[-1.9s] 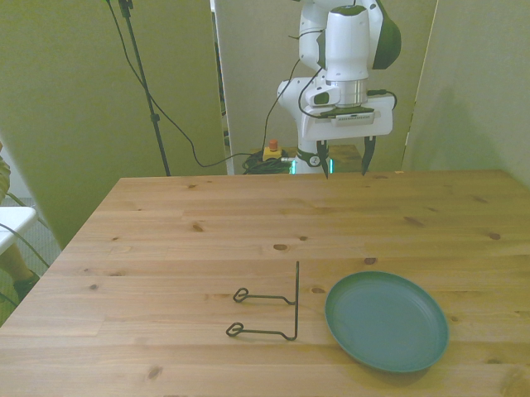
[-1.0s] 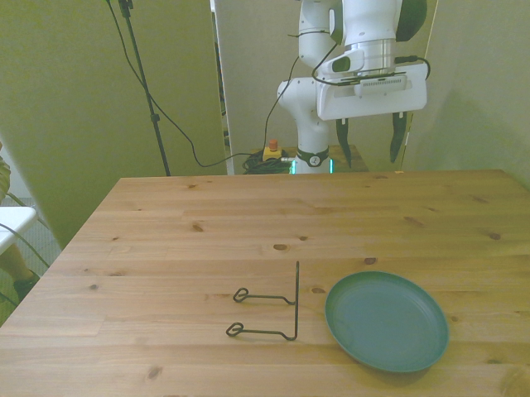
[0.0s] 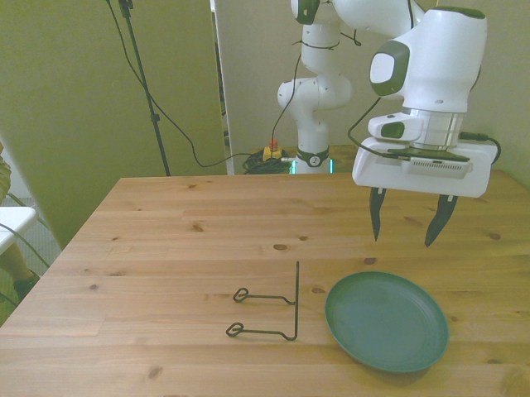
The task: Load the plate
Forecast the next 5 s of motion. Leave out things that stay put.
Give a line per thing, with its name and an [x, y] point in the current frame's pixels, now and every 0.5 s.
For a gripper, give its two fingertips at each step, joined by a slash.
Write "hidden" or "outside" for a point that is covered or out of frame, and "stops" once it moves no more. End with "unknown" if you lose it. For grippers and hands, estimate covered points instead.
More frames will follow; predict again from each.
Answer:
green plate: [387, 322] [387, 322] [387, 322] [387, 315] [381, 318] [380, 318] [380, 318] [377, 318] [370, 318] [360, 317] [349, 294]
robot gripper: [376, 241]/[426, 246] [373, 264]/[425, 274] [377, 275]/[427, 286] [383, 289]/[432, 302] [390, 289]/[440, 300] [385, 293]/[435, 305] [381, 297]/[431, 310] [379, 299]/[427, 312] [377, 301]/[420, 313] [386, 305]/[410, 311] [397, 307]/[402, 309]

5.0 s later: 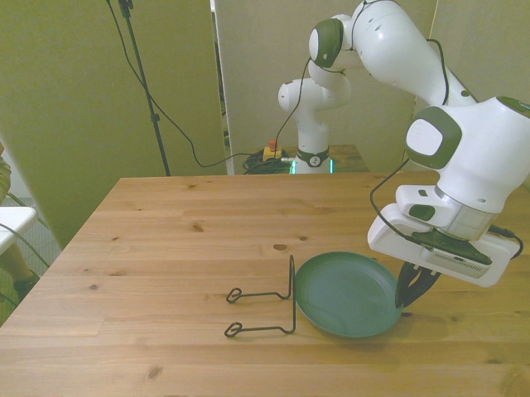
green plate: [349, 294] [361, 269] [373, 244] [364, 190] [328, 168] [306, 160] [288, 158] [269, 156] [261, 173] [256, 195] [251, 213]
robot gripper: [397, 307]/[402, 309] [408, 270]/[414, 270] [420, 232]/[426, 231] [407, 170]/[412, 167] [369, 141]/[374, 137] [346, 128]/[350, 125] [324, 119]/[328, 116] [301, 109]/[307, 108] [291, 123]/[298, 122] [285, 142]/[292, 141] [277, 159]/[284, 158]

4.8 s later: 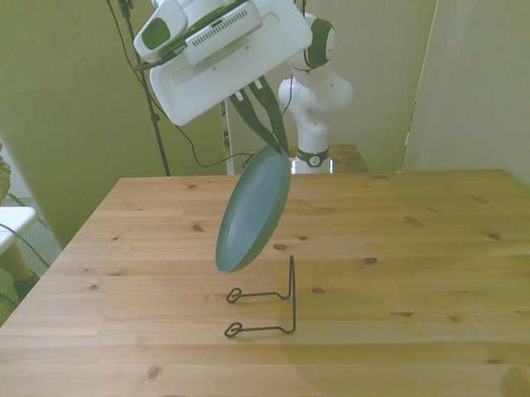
green plate: [253, 208] [248, 220] [242, 231] [239, 241] [241, 247] [244, 251] [250, 252] [258, 251] [258, 253] [258, 251] [259, 245]
robot gripper: [282, 154]/[288, 153] [271, 166]/[278, 165] [261, 178]/[267, 177] [255, 188]/[261, 186] [256, 195]/[262, 193] [258, 199]/[264, 197] [262, 199]/[268, 197] [268, 198]/[273, 196] [272, 201]/[277, 198] [274, 200]/[278, 197] [273, 193]/[276, 190]

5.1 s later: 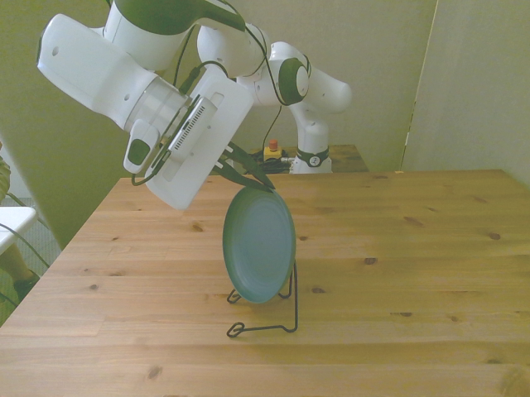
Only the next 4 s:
green plate: [259, 244] [252, 238] [252, 244] [253, 249] [259, 255] [267, 260] [270, 262] [273, 269] [273, 271]
robot gripper: [272, 192]/[276, 189] [264, 184]/[267, 181] [264, 187]/[267, 184] [262, 190]/[265, 187] [266, 196]/[269, 193] [273, 202]/[277, 199] [275, 205]/[279, 202] [280, 212]/[282, 209] [281, 215]/[284, 211]

